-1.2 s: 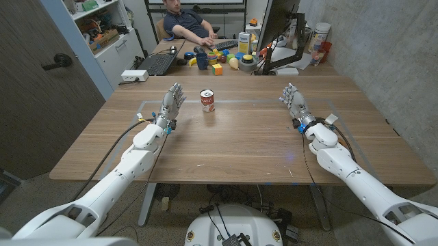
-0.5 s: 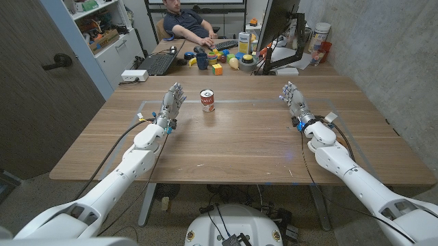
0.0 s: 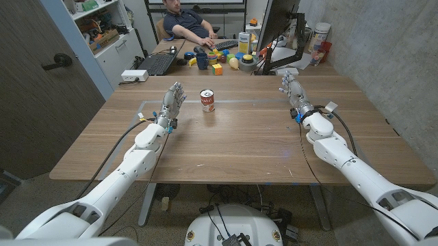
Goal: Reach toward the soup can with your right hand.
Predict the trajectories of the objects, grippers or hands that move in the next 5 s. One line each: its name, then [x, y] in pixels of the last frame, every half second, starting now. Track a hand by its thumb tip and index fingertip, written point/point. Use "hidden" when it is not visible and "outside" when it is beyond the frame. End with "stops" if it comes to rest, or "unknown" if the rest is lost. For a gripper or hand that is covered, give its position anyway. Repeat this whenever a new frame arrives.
left robot hand: [186, 96]/[177, 83] [186, 97]/[176, 83] [184, 98]/[175, 84] [183, 99]/[173, 85] [181, 100]/[171, 87] [180, 101]/[169, 88] [178, 103]/[167, 90] [177, 104]/[166, 91] stops
right robot hand: [279, 89]/[287, 72] [272, 77]/[277, 59] [260, 69]/[261, 52] [243, 62]/[242, 49] [220, 60]/[222, 51] [201, 67]/[209, 54] [189, 80]/[196, 63] [187, 88]/[190, 70] [188, 96]/[187, 77] [191, 101]/[189, 83] [193, 102]/[191, 85]

